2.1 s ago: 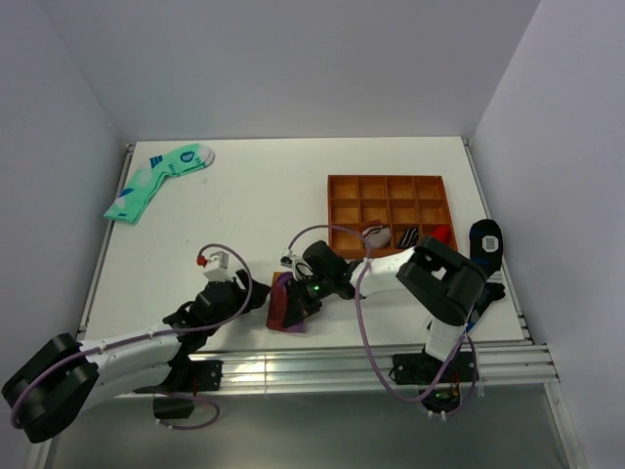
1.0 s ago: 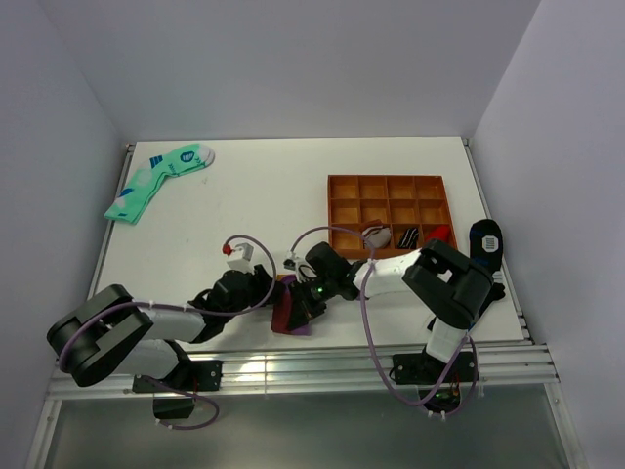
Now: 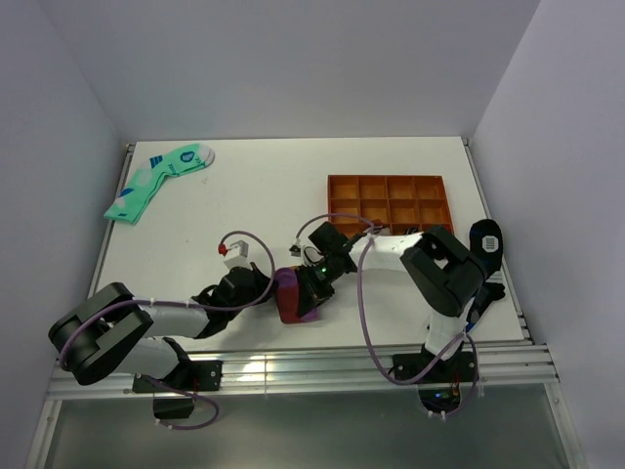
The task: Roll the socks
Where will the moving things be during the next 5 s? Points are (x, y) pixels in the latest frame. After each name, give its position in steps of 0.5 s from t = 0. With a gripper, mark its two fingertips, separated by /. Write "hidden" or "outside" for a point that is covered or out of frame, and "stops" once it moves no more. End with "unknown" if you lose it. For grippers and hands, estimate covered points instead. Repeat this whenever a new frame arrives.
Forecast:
robot's left gripper: (276, 282)/(276, 282) (275, 282)/(275, 282) (272, 282)/(272, 282) (263, 284)/(277, 281) (284, 301)/(292, 303) (290, 306)/(304, 311) (285, 304)/(300, 309) (287, 304)/(301, 308) (288, 305)/(301, 307) (288, 306)/(296, 307) (291, 306)/(293, 306)

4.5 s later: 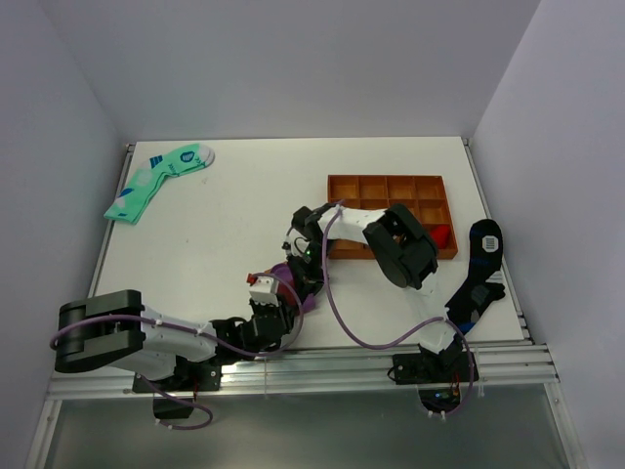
red and purple sock: (292, 288) (292, 288) (292, 287) (292, 287) (291, 289) (289, 293) (285, 293) (280, 293) (277, 291) stops
robot's left gripper: (288, 306)/(296, 307) (291, 306)/(293, 306) (291, 305)/(293, 305) (291, 305)/(293, 305) (293, 305)/(294, 304) (290, 308)/(291, 308) (280, 309)/(281, 309) (276, 308)/(277, 307) (273, 307)/(274, 306) (270, 304)/(271, 303) (266, 301)/(267, 300)
robot's right gripper: (300, 306)/(301, 306) (299, 305)/(301, 305) (296, 300)/(300, 300) (292, 285)/(296, 284) (298, 279)/(303, 277) (302, 275)/(307, 271) (287, 302)/(291, 295) (286, 306)/(290, 299) (281, 309)/(285, 301) (277, 312)/(283, 302) (273, 312)/(279, 302)

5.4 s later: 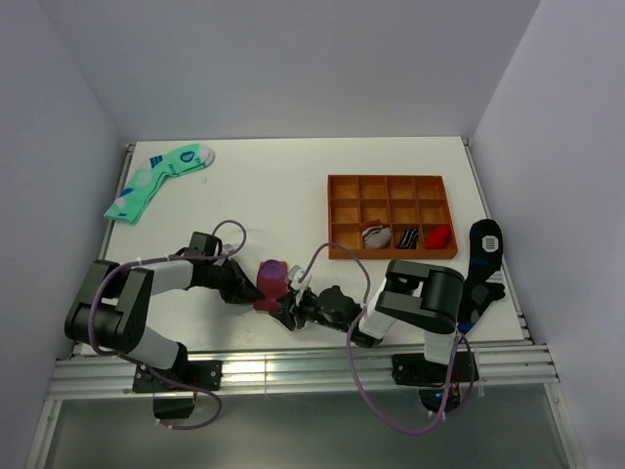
red and purple sock: (272, 286) (272, 286) (268, 284) (268, 282) (268, 285) (272, 288) (274, 292) (277, 300) (281, 300) (289, 299) (292, 298)
robot's left gripper: (262, 298)/(263, 297) (262, 298)/(263, 297) (259, 296)/(260, 296) (259, 295)/(259, 294) (260, 298)/(261, 297) (264, 302)/(264, 301) (257, 293)/(262, 289) (256, 288)/(262, 285) (265, 294)/(271, 294) (269, 303)/(279, 304) (276, 303)/(288, 306)
robot's right gripper: (269, 313)/(276, 302) (270, 314)/(278, 302) (264, 310)/(273, 299) (266, 306)/(271, 299) (269, 307)/(272, 303) (274, 309)/(276, 306) (277, 313)/(279, 311) (279, 315)/(281, 314) (284, 311)/(286, 310) (294, 308)/(296, 308) (297, 308)/(299, 307)

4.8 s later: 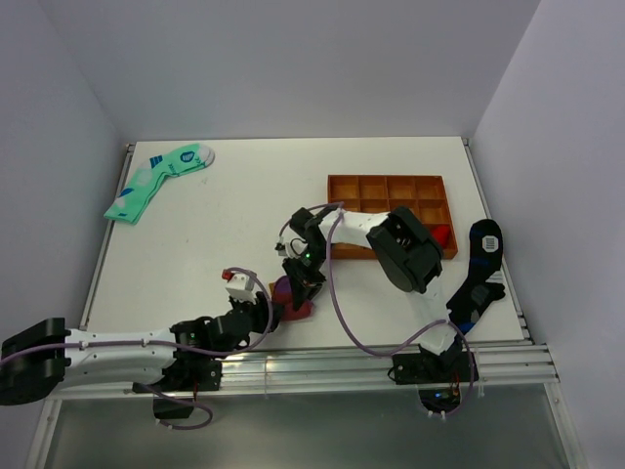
robot's left gripper: (272, 302)/(284, 304) (278, 302)/(291, 306) (279, 301)/(293, 305) (281, 297)/(294, 301) (278, 297)/(290, 300) (283, 298)/(295, 302) (285, 299)/(296, 303) (283, 302)/(292, 305) (289, 302)/(292, 303) stops

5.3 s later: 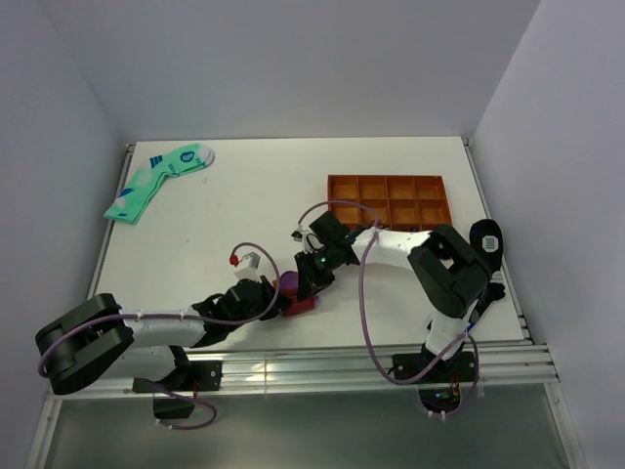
red and purple sock: (295, 294) (294, 295) (288, 297) (285, 298) (282, 300) (277, 301) (276, 302) (274, 301) (277, 300) (283, 300) (289, 301)
robot's left gripper: (289, 302)/(289, 302) (286, 302)/(286, 302) (280, 303)/(280, 303) (277, 305)/(277, 305) (274, 305)/(274, 305) (269, 305)/(269, 305) (268, 305)/(268, 305) (265, 304)/(265, 303) (251, 287)/(254, 284) (263, 285)/(270, 283) (266, 289)/(276, 290)
robot's right gripper: (298, 298)/(301, 297) (288, 270)/(292, 268) (291, 283)/(295, 279) (285, 292)/(290, 286) (279, 305)/(284, 298) (277, 316)/(285, 303) (275, 316)/(281, 307) (274, 311)/(277, 308) (277, 308)/(280, 306) (282, 307)/(285, 307) (292, 308)/(295, 308)

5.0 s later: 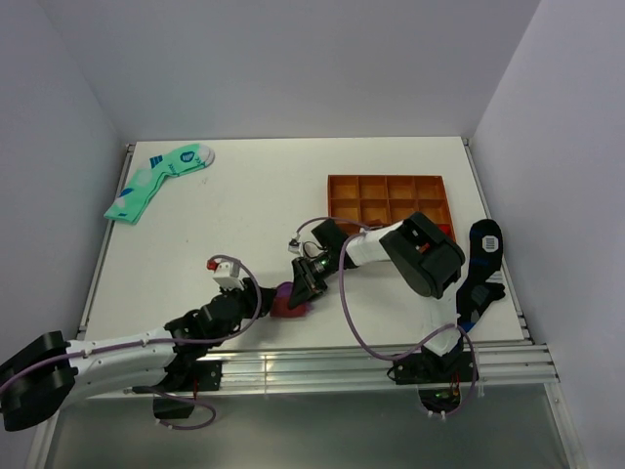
red and purple sock: (289, 301) (295, 302) (297, 303) (300, 304) (306, 303) (314, 302) (318, 300) (317, 302) (312, 306) (310, 307) (303, 311)
robot's left gripper: (266, 289)/(275, 289) (278, 291)/(288, 295) (281, 296)/(291, 300) (286, 301)/(295, 304) (297, 301)/(297, 301) (308, 298)/(308, 298) (310, 297)/(311, 297) (310, 300)/(310, 300) (304, 304)/(304, 304) (304, 304)/(304, 304) (297, 308)/(297, 308)
robot's right gripper: (291, 308)/(294, 308) (296, 309)/(298, 310) (298, 310)/(301, 311) (300, 311)/(303, 312) (303, 311)/(306, 312) (312, 308)/(316, 308) (315, 298)/(322, 297) (315, 280)/(323, 277) (312, 295)/(321, 290) (304, 305)/(313, 297) (301, 312)/(310, 303)

